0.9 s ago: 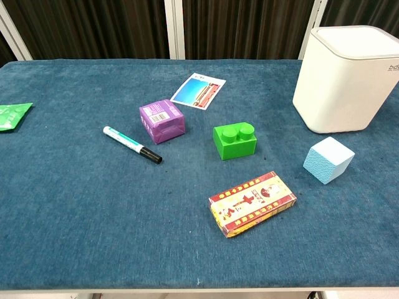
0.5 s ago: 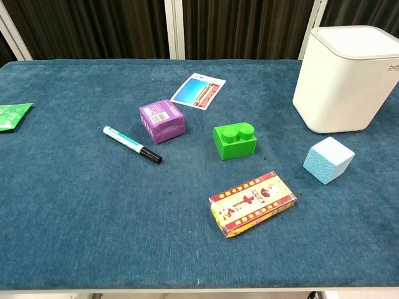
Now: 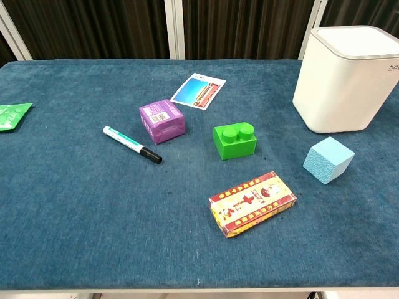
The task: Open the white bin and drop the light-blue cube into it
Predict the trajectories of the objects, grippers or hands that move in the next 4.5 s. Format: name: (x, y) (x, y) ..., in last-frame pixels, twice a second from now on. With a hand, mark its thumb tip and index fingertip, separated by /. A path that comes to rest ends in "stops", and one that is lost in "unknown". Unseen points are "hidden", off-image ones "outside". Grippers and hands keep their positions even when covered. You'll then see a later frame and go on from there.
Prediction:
light-blue cube: (329, 160) (329, 160) (329, 160) (329, 160) (329, 160) (329, 160) (339, 152) (373, 100) (397, 24) hidden
white bin lid: (358, 41) (358, 41) (360, 31) (352, 17) stops
five-fingered robot hand: outside (387, 114)/(369, 49) outside outside (386, 186)/(349, 103) (348, 188)/(316, 123) (350, 171)/(332, 132) (381, 121)/(372, 75) outside (387, 49)/(398, 12)

